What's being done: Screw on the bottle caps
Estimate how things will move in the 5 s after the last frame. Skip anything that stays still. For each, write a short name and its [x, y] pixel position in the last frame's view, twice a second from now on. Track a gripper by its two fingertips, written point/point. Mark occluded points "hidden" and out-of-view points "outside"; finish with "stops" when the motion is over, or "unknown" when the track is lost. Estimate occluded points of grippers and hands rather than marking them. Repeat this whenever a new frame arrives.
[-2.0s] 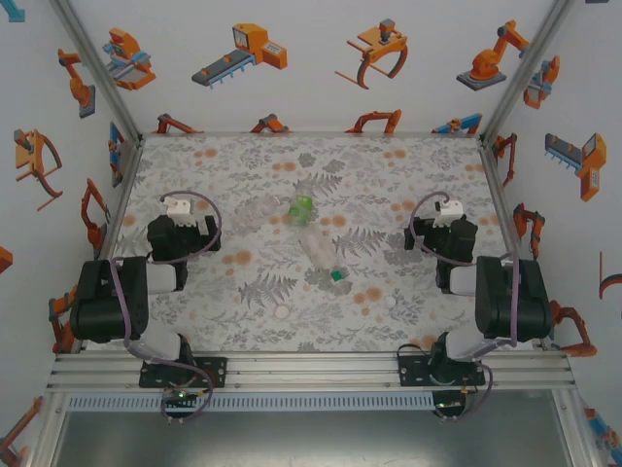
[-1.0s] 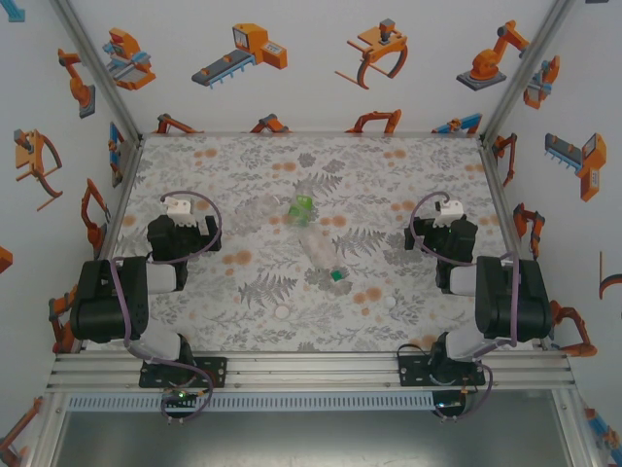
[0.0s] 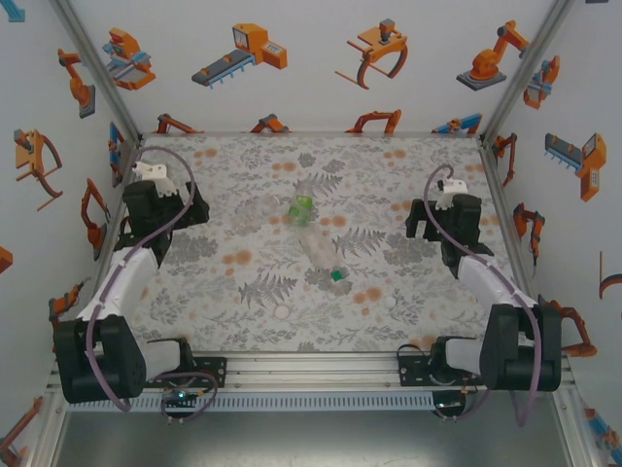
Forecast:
clear bottle with dark green label: [322, 255] [322, 255] [322, 255] [322, 255] [322, 255] [322, 255] [324, 254] [335, 251] stops
robot's left gripper: [170, 197]/[202, 192] [183, 210]/[214, 203] [179, 214]/[209, 203] [178, 219]/[208, 208] [177, 222]/[208, 211] [175, 224]/[206, 211] [175, 224]/[206, 212] [190, 211]/[219, 203] [231, 199]/[257, 202] [279, 216]/[300, 234] [304, 226]/[322, 249]
robot's right gripper: [412, 207]/[441, 207] [378, 226]/[405, 229] [343, 243]/[371, 238] [320, 253]/[347, 242] [306, 248]/[329, 239] [309, 251]/[326, 244] [309, 250]/[325, 243] [319, 249]/[333, 235] [338, 254]/[341, 232] [335, 263]/[328, 245] [327, 262]/[318, 246]

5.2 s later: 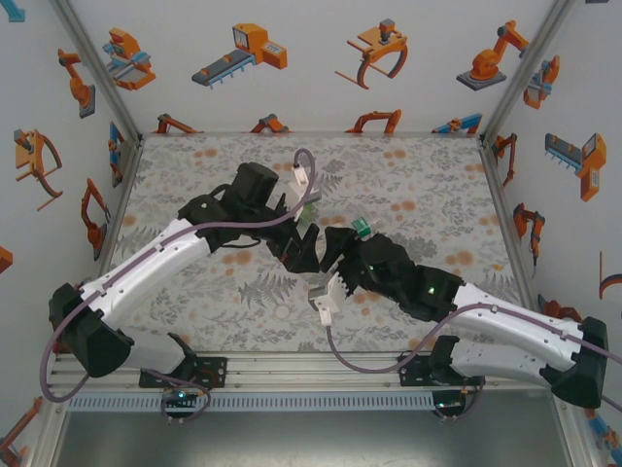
clear bottle with dark green label: [336, 251] [335, 250] [335, 250] [323, 238] [304, 218] [276, 197] [259, 176] [246, 169] [233, 163] [224, 158] [223, 156]
robot's left gripper: [310, 230]/[327, 252] [320, 239]/[333, 257] [323, 246]/[331, 259] [321, 243]/[329, 256] [290, 222]/[302, 235] [265, 204]/[280, 217] [251, 184]/[268, 199] [227, 164]/[246, 181] [223, 163]/[242, 180] stops
robot's right gripper: [324, 262]/[315, 247] [319, 261]/[310, 247] [319, 262]/[309, 249] [320, 262]/[308, 246] [321, 256]/[310, 238] [323, 264]/[319, 238] [308, 277]/[322, 253] [282, 285]/[300, 268] [261, 308]/[277, 292] [260, 309]/[275, 294] [258, 309]/[272, 294]

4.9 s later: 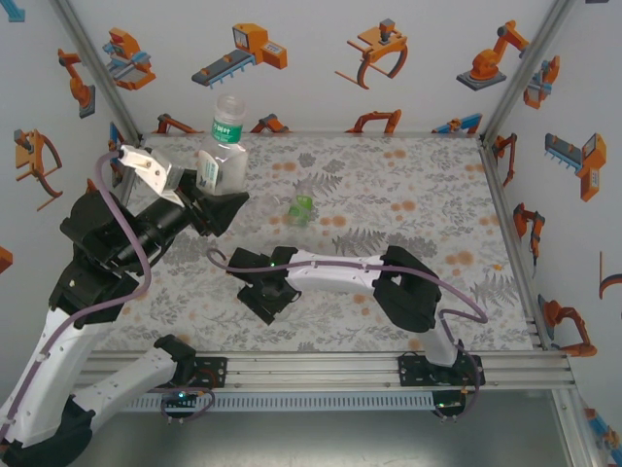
translucent bottle cap: [282, 311] [282, 311] [282, 311] [282, 311] [282, 311] [282, 311] [282, 311] [282, 311] [285, 309] [297, 290] [320, 256]
robot's right gripper: [257, 308]/[272, 293] [258, 310]/[272, 295] [257, 311]/[271, 296] [257, 311]/[271, 296] [258, 307]/[272, 292] [258, 307]/[272, 292] [259, 307]/[272, 293] [259, 308]/[273, 294] [265, 304]/[273, 296] [278, 287]/[282, 285] [318, 238]/[322, 239]

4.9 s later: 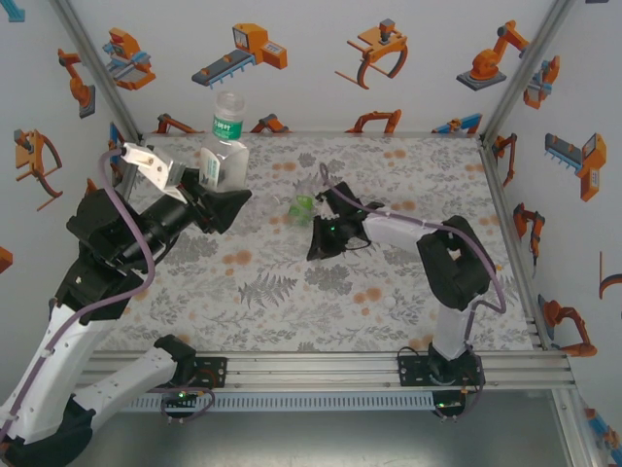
clear bottle with dark green label: [224, 154] [227, 156] [231, 155] [233, 156] [232, 160] [231, 162] [231, 162] [233, 163] [241, 167] [249, 172] [266, 192]
translucent bottle cap: [315, 258] [342, 250] [349, 251] [349, 251] [349, 251] [349, 251] [348, 251] [346, 252] hidden hidden hidden
robot's left gripper: [222, 161]/[241, 177] [225, 163]/[244, 178] [228, 163]/[247, 177] [229, 164]/[248, 179] [228, 170]/[246, 184] [228, 171]/[246, 185] [228, 171]/[246, 185] [229, 171]/[247, 185] [229, 171]/[247, 184] [235, 174]/[253, 188] [266, 193]/[279, 210]
robot's right gripper: [307, 244]/[311, 244] [343, 233]/[347, 237] [362, 234]/[371, 240] [349, 216]/[364, 218] [340, 233]/[357, 233] [337, 237]/[352, 236] [337, 236]/[351, 235] [335, 237]/[349, 236] [335, 237]/[348, 236] [339, 234]/[351, 232] [363, 201]/[375, 199]

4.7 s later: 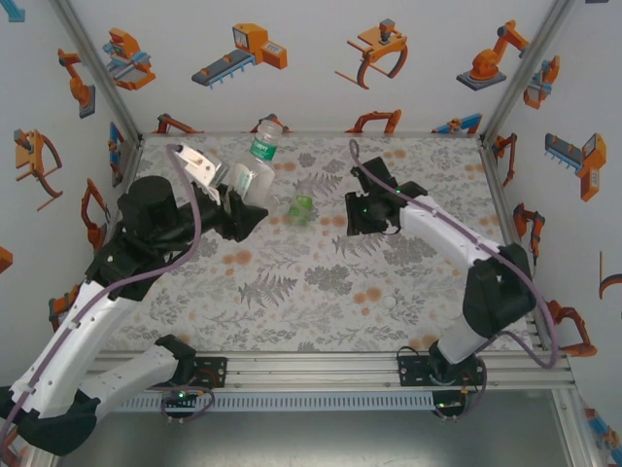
clear bottle with dark green label: [253, 173] [275, 204] [294, 229] [297, 233] [301, 236] [301, 239] [300, 241] [300, 244] [298, 240] [298, 233] [301, 229]
translucent bottle cap: hidden hidden [358, 208] [354, 216] [351, 225] [347, 228] [346, 233] [346, 235] [344, 231] [342, 225] [346, 222]
robot's left gripper: [247, 181]/[264, 195] [274, 204]/[284, 224] [286, 229]/[291, 253] [292, 231]/[295, 256] [292, 232]/[294, 257] [292, 234]/[294, 259] [291, 237]/[292, 262] [291, 240]/[292, 265] [288, 234]/[291, 259] [287, 227]/[291, 252] [291, 223]/[295, 248]
robot's right gripper: [347, 217]/[360, 216] [363, 195]/[375, 191] [358, 199]/[361, 184] [357, 216]/[356, 198] [354, 222]/[352, 203] [348, 224]/[346, 206] [346, 229]/[344, 211] [344, 234]/[342, 215] [341, 218]/[343, 205] [345, 200]/[349, 210] [343, 195]/[350, 212]

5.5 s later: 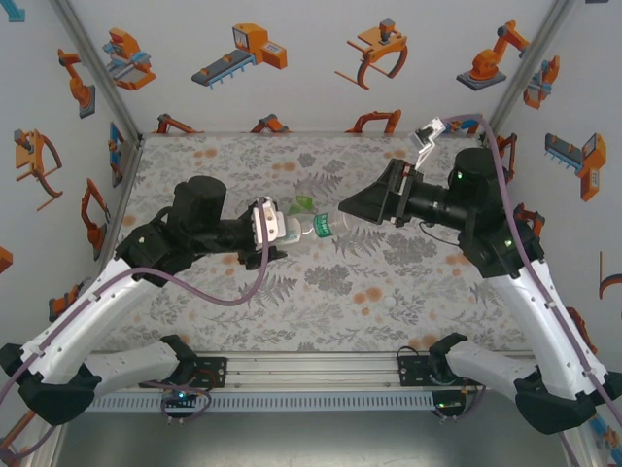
robot's right gripper: [350, 182]/[363, 185] [353, 230]/[352, 202] [351, 236]/[350, 205] [349, 231]/[348, 203] [348, 229]/[347, 204] [346, 225]/[346, 207] [350, 199]/[356, 196] [347, 195]/[351, 207] [351, 194]/[361, 201] [349, 209]/[356, 189] [347, 230]/[346, 199]

